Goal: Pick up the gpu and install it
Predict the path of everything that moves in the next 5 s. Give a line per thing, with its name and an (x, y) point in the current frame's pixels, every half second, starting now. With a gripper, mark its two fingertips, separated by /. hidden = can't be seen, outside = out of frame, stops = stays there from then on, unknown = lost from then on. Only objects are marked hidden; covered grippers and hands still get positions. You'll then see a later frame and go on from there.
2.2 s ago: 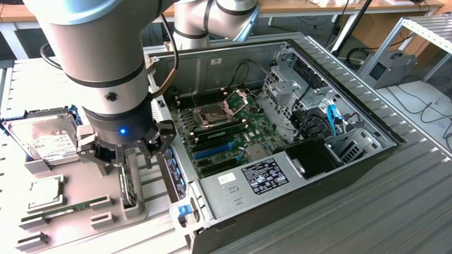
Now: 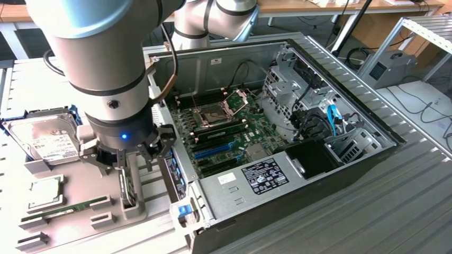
gripper: (149, 168)/(130, 173) (149, 169)/(130, 173) (149, 169)/(131, 174) (150, 170)/(131, 175) (150, 170)/(131, 175) (150, 171)/(131, 176) (150, 172)/(131, 176) (147, 171)/(129, 176) (132, 166)/(114, 170) (130, 166)/(117, 170) (128, 167)/(119, 169)

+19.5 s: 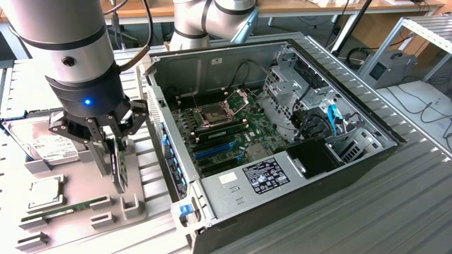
graphics card: (119, 164) (118, 163) (118, 162) (118, 161) (117, 160) (117, 160) (117, 159) (117, 158) stops
gripper: (121, 148)/(111, 150) (121, 147)/(111, 149) (121, 146)/(111, 148) (120, 145)/(110, 147) (120, 144)/(110, 146) (120, 143)/(109, 145) (119, 142)/(109, 144) (119, 141)/(108, 143) (118, 139)/(108, 142) stops

